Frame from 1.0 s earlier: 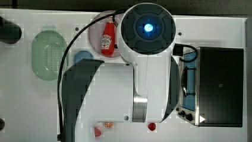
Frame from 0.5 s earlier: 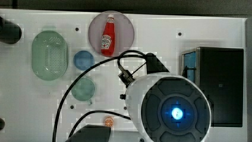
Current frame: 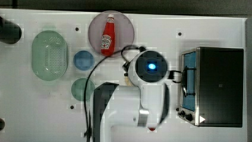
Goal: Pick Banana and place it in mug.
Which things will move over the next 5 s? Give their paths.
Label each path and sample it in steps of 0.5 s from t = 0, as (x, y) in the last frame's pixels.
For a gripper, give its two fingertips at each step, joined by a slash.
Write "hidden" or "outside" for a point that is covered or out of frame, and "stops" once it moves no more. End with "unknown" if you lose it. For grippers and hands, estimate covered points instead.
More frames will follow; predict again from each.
peeled yellow banana: (132, 81) hidden hidden hidden hidden hidden hidden (85, 92) hidden hidden (83, 89)
gripper: (145, 87)/(130, 72) (140, 95)/(125, 89) (139, 84)/(124, 82) (137, 85)/(125, 84) (136, 84)/(129, 83) (138, 80)/(129, 79) (116, 83)/(105, 82) (87, 97)/(78, 95) (80, 93)/(71, 89) (89, 102)/(73, 94) (88, 95)/(72, 86)

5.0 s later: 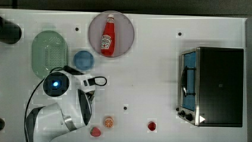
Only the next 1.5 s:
gripper: (88, 96)/(71, 87) (112, 80)/(96, 66) (166, 89)/(151, 66) (163, 96)/(144, 71)

